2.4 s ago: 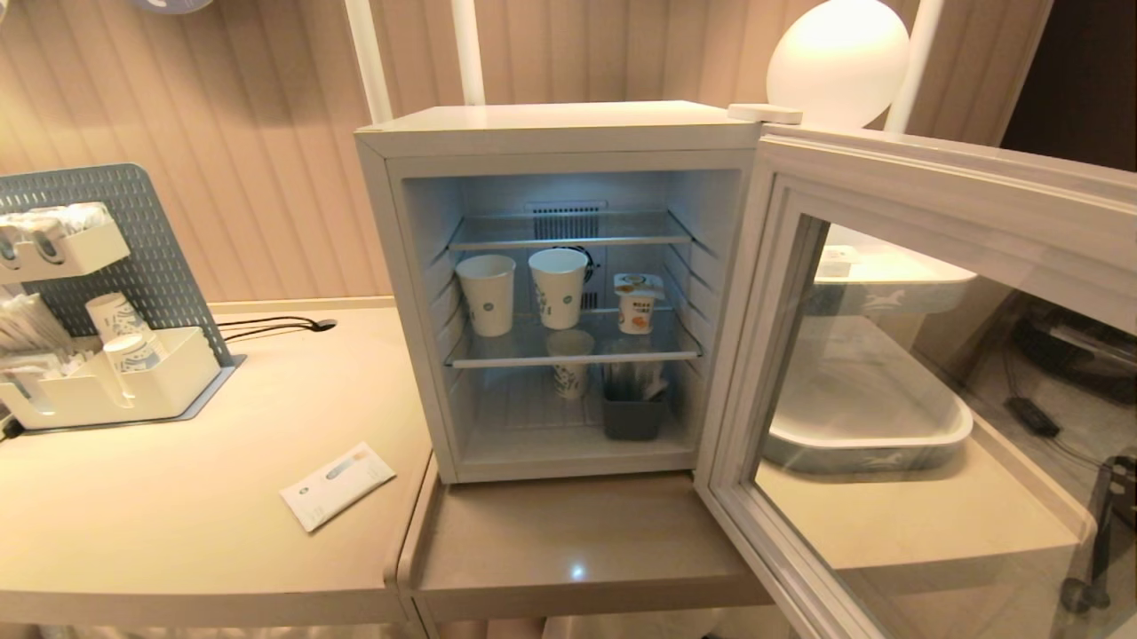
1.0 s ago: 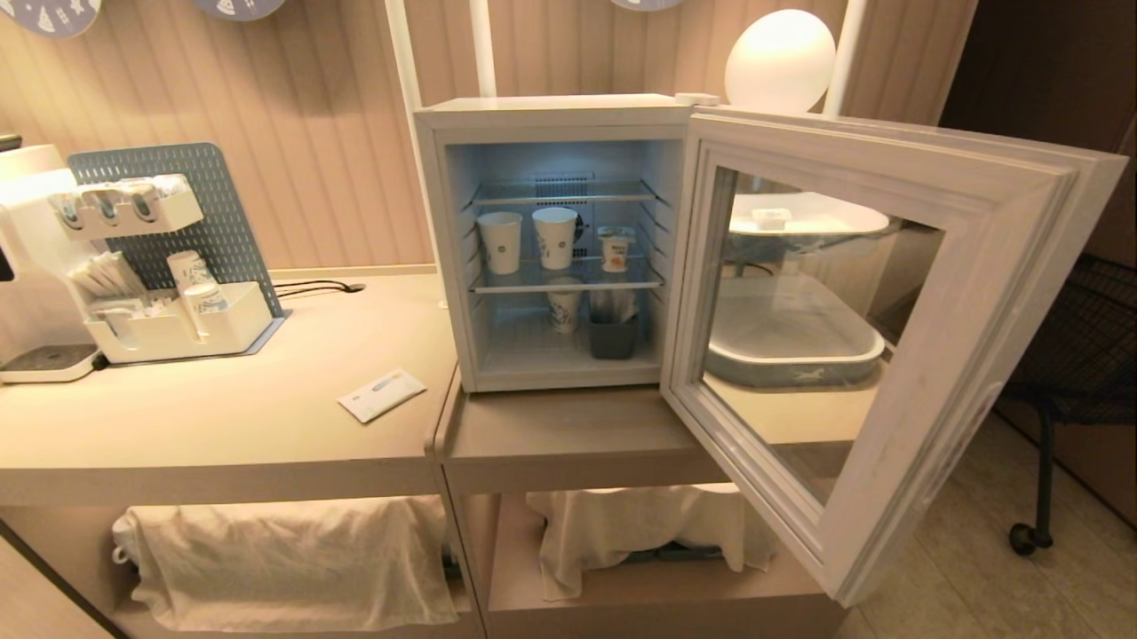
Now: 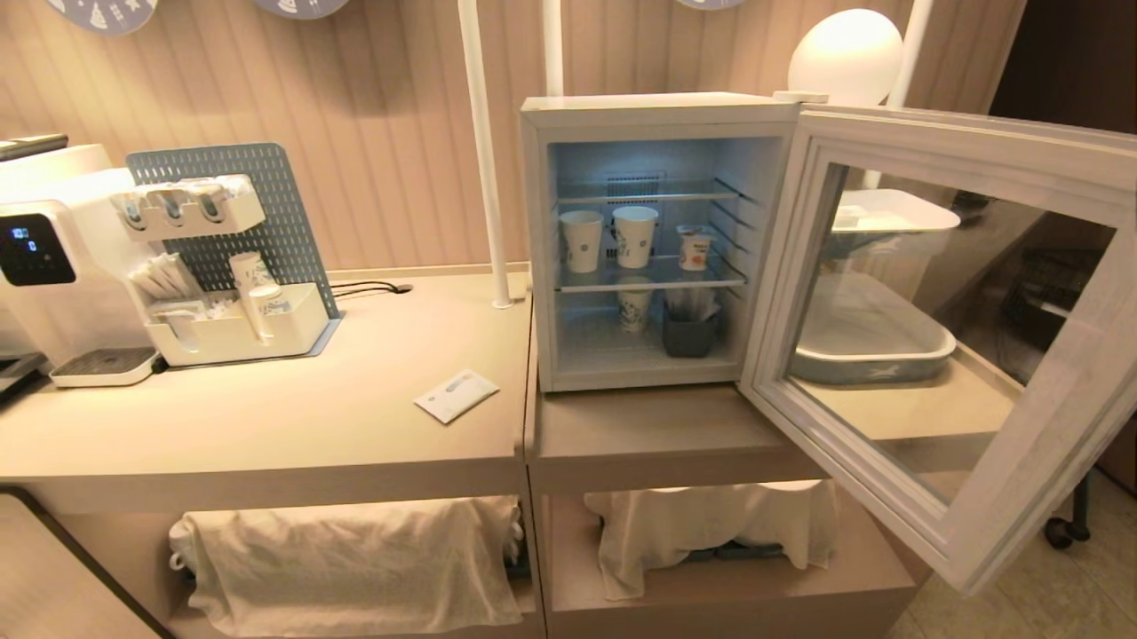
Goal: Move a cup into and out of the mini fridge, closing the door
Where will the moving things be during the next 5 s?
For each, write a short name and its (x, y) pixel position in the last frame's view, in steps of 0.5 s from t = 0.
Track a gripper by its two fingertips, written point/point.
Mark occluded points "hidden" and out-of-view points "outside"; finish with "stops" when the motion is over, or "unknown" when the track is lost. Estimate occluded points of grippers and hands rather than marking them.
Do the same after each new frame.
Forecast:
small yogurt cup with printed lid: (695, 247) (750, 245) (771, 252) (805, 280) (825, 296) stops
white mini fridge door with glass window: (945, 323) (985, 313) (1000, 323) (1022, 347) (1035, 362) stops
robot's right gripper: outside outside outside outside outside outside outside (959, 426)/(1011, 425) (854, 366)/(923, 367) (830, 333)/(908, 337) (800, 326)/(874, 330)

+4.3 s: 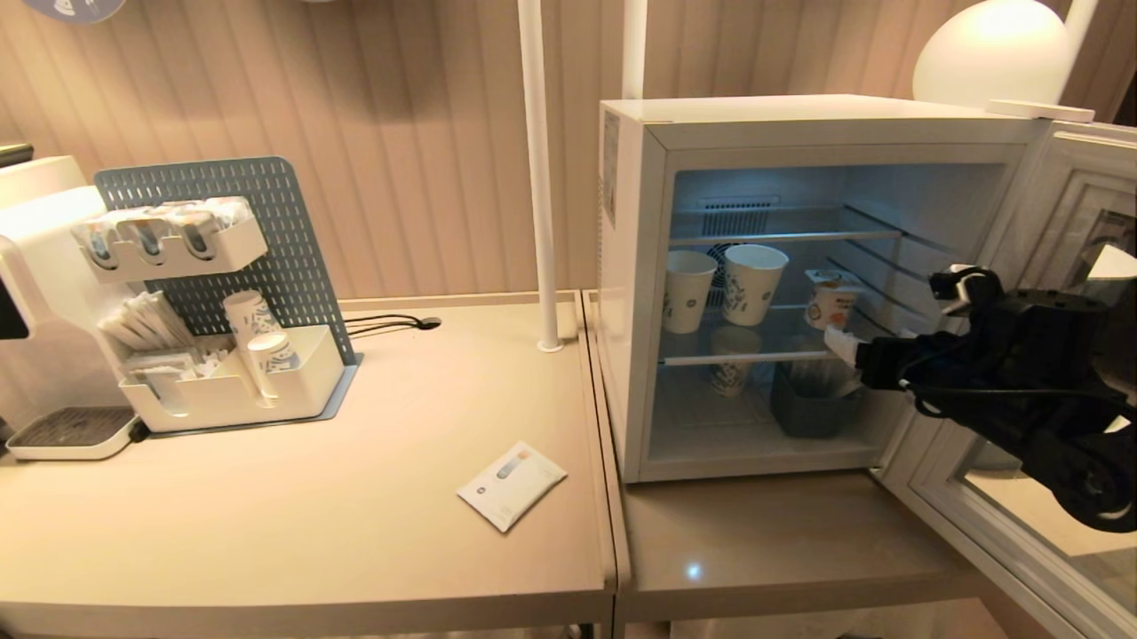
small yogurt cup with printed lid: (831, 298) (831, 298) (825, 293) (824, 291) (838, 291) (873, 294) (969, 304) (1062, 311) hidden hidden hidden
robot's right gripper: (837, 343)/(913, 346) (808, 328)/(883, 333) (791, 321)/(864, 324) (796, 320)/(850, 322) (816, 323)/(844, 324) (853, 315)/(882, 316) (924, 338)/(959, 337) outside outside stops

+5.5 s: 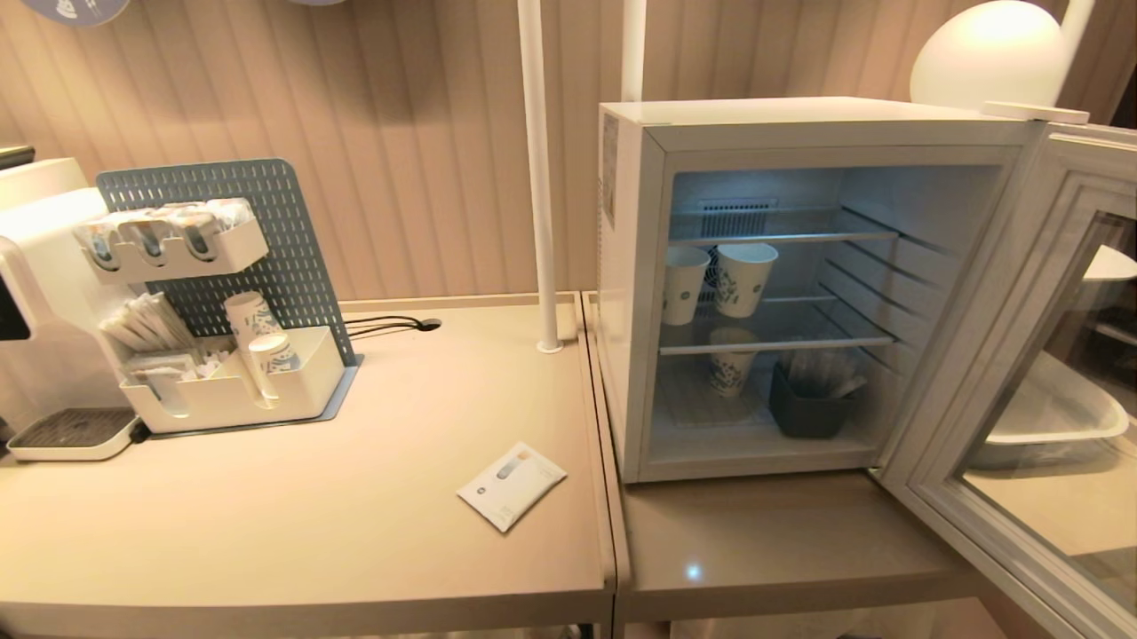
small yogurt cup with printed lid: hidden hidden hidden hidden hidden hidden hidden hidden (1084, 481) (995, 503) (893, 467)
white mini fridge door with glass window: (1038, 366) (1038, 364) (1038, 335) (1056, 327) (1077, 324) (1093, 340) (1107, 360) (1121, 379) (1129, 399) hidden hidden
robot's right gripper: outside outside outside outside outside outside outside outside (1080, 545)/(1112, 538) (989, 555)/(1019, 548) (892, 508)/(921, 504)

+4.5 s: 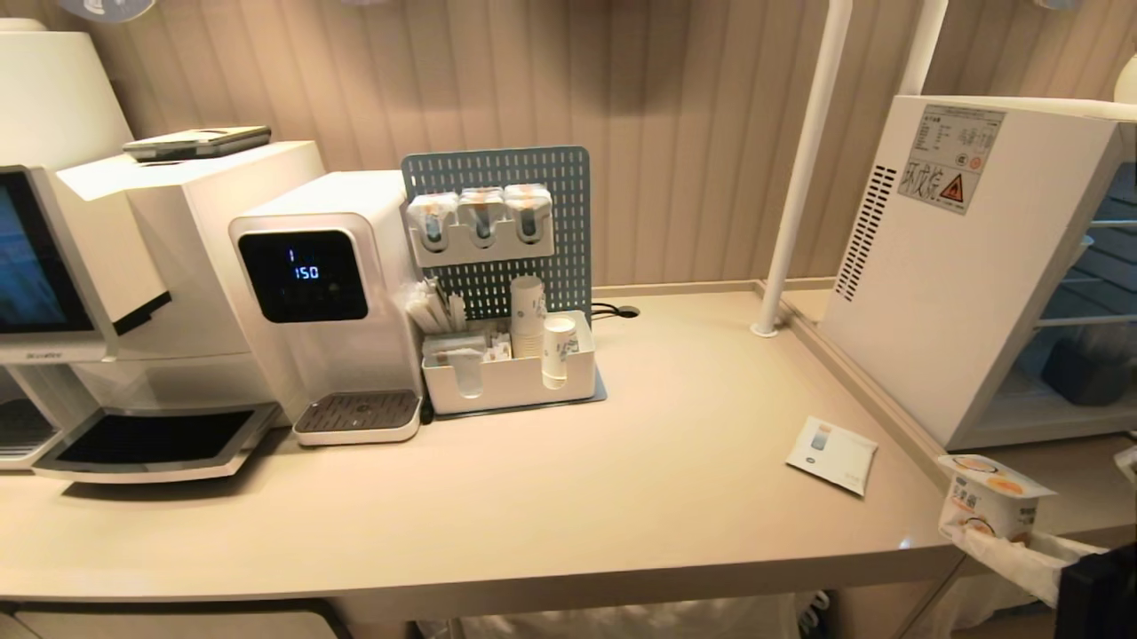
small yogurt cup with printed lid: (990, 502) (886, 464) (809, 443) (759, 431) stops
robot's right gripper: (984, 553)/(1014, 547) (883, 504)/(912, 500) (772, 426)/(797, 424) (752, 464)/(775, 461) (747, 472)/(781, 467) (744, 479)/(802, 470) (829, 452)/(914, 445) (856, 189)/outside outside stops

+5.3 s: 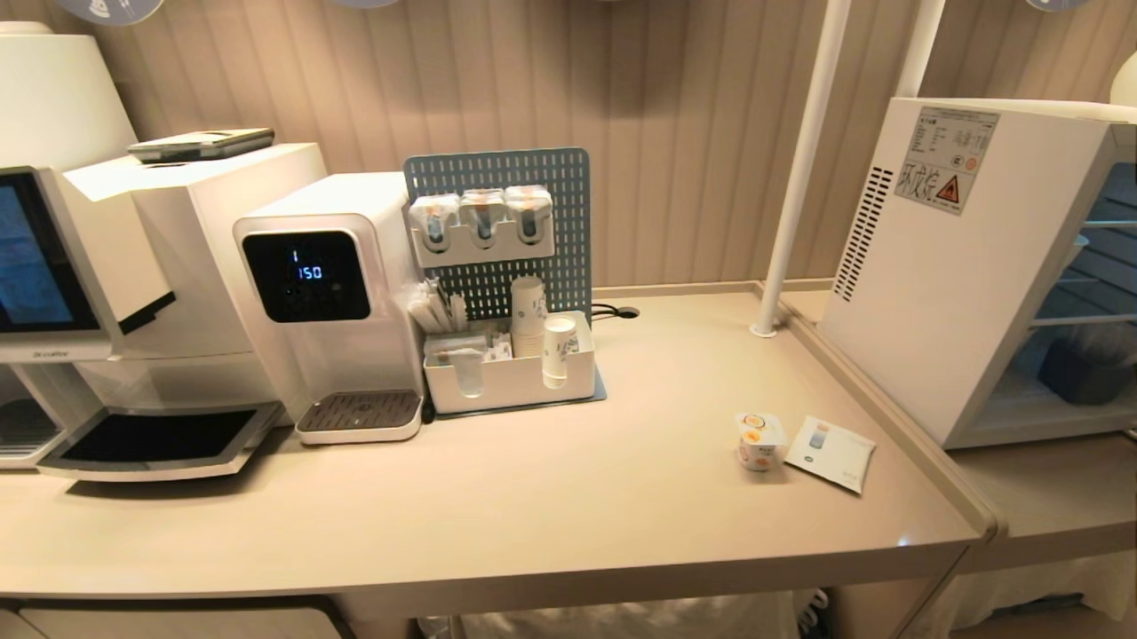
small yogurt cup with printed lid: (760, 440) (744, 442) (679, 443) (610, 445) (542, 447) (477, 447) (474, 426) (481, 396) (449, 398) (391, 399) (340, 400)
white mini fridge door with glass window: hidden hidden (1117, 420) (1095, 398) (1074, 368) (1045, 356) (1026, 335) (1005, 318) (996, 322) (961, 330) (908, 333)

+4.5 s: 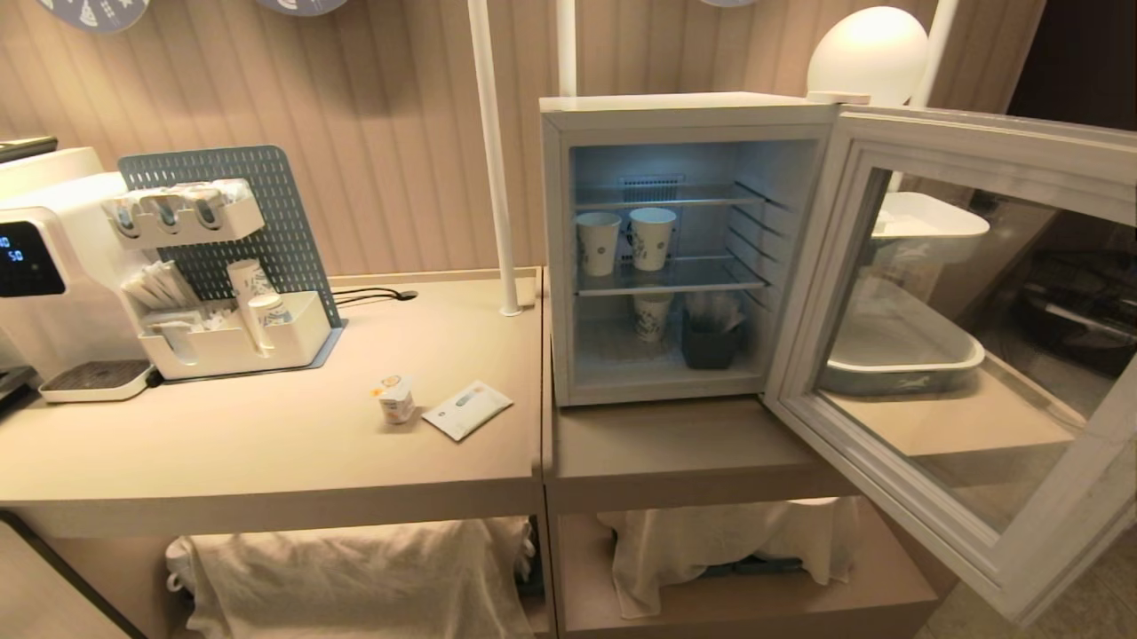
small yogurt cup with printed lid: (394, 399) (344, 400) (293, 401) (252, 401) stops
white mini fridge door with glass window: (965, 330) (911, 333) (858, 335) (815, 337) (814, 337) (816, 336) (810, 337) (791, 341) (605, 336) (488, 299) (498, 268)
robot's right gripper: outside outside outside outside outside (1084, 455)/(1087, 456) (932, 398)/(932, 399) (806, 404)/(807, 406) (682, 359)/(684, 359) (626, 243)/(628, 243) (556, 275)/(558, 274)

